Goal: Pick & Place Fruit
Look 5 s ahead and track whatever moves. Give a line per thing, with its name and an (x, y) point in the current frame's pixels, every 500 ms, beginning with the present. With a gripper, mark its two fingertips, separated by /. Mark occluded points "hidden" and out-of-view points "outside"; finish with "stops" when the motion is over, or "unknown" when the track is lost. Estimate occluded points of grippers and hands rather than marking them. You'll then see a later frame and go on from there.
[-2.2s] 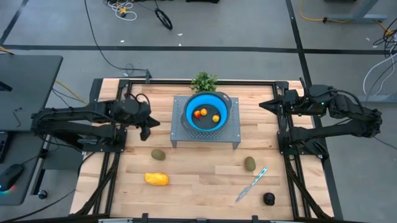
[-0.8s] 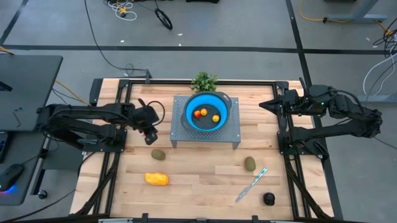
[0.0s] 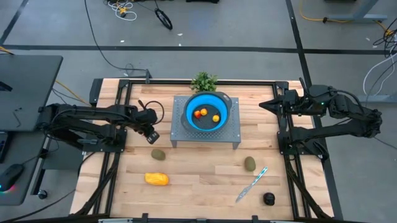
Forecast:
robot's left gripper: (154, 132)/(154, 133) (146, 129)/(153, 136) (145, 127)/(153, 136) (143, 128)/(151, 138) (145, 126)/(151, 137) (145, 123)/(151, 134) (144, 125)/(151, 135) (144, 127)/(150, 136) stops

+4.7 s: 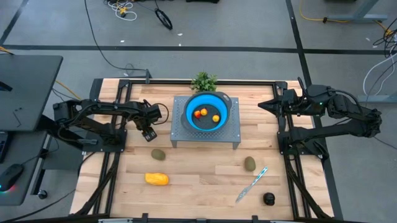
small orange-red peach: hidden hidden hidden hidden hidden hidden (158, 133) (160, 129) (163, 123) (168, 117) (179, 112)
robot's left gripper: (146, 129)/(149, 133) (146, 129)/(148, 133) (146, 129)/(148, 133) (147, 128)/(149, 132) (149, 127)/(151, 130) (149, 124)/(152, 128) (157, 131)/(159, 135) (159, 134)/(160, 138) (166, 120)/(167, 125) (170, 116)/(170, 121) (187, 107)/(188, 112)

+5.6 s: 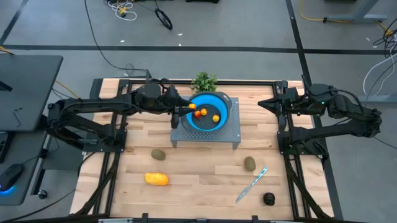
small orange-red peach: (192, 107) (198, 103) (203, 100) (203, 109) (204, 115) (207, 117) (211, 115) stops
robot's left gripper: (193, 104)/(194, 109) (203, 96)/(204, 101) (204, 98)/(205, 103) (204, 110)/(205, 114) (205, 109)/(205, 114) (204, 108)/(205, 116) (204, 108)/(205, 114) (203, 109)/(203, 112) (202, 114)/(202, 115) (199, 113)/(199, 113) (193, 111)/(193, 111)
robot's right gripper: (257, 104)/(258, 103) (257, 104)/(257, 103) (257, 104)/(258, 103) (257, 104)/(258, 104) (257, 104)/(258, 104) (257, 104)/(258, 104) (257, 104)/(258, 104) (257, 104)/(257, 104) (257, 105)/(257, 105) (257, 106)/(257, 105) (251, 120)/(251, 120)

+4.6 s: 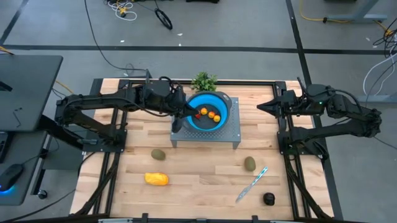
robot's left gripper: (198, 113)/(198, 113) (192, 110)/(192, 110) (190, 107)/(190, 107) stops
robot's right gripper: (256, 108)/(256, 107) (251, 122)/(251, 122) (249, 135)/(249, 135) (248, 159)/(247, 159) (253, 165)/(253, 165) (253, 165)/(253, 165) (255, 166)/(254, 165) (255, 170)/(250, 164) (252, 172)/(243, 161) (254, 170)/(243, 162) (259, 166)/(247, 161)

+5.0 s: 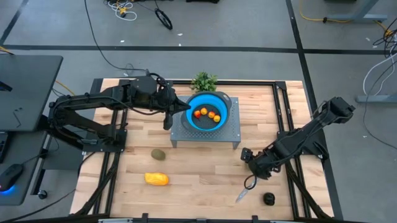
brown-green kiwi: hidden hidden hidden hidden hidden hidden hidden hidden (253, 166) (250, 161) (245, 154)
robot's right gripper: (259, 166)/(247, 161) (255, 164)/(243, 160) (256, 164)/(244, 160) (254, 167)/(242, 163) (253, 167)/(243, 164) (253, 167)/(244, 164) (252, 167)/(243, 164) (252, 170)/(242, 167) (259, 170)/(250, 164) (253, 166)/(247, 157) (247, 160)/(243, 149)

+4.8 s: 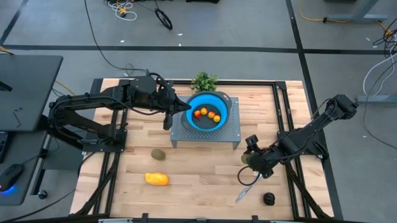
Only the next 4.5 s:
brown-green kiwi: (247, 159) (241, 146) (235, 133) (229, 118) (224, 115) (215, 118) (216, 105) (216, 94) (215, 95) (207, 107)
robot's right gripper: (249, 163)/(244, 153) (241, 151)/(239, 140) (231, 140)/(232, 128) (223, 122)/(229, 111) (221, 117)/(227, 106) (211, 124)/(215, 112) (211, 109)/(216, 98) (211, 99)/(215, 89) (210, 101)/(214, 90) (203, 113)/(205, 103)

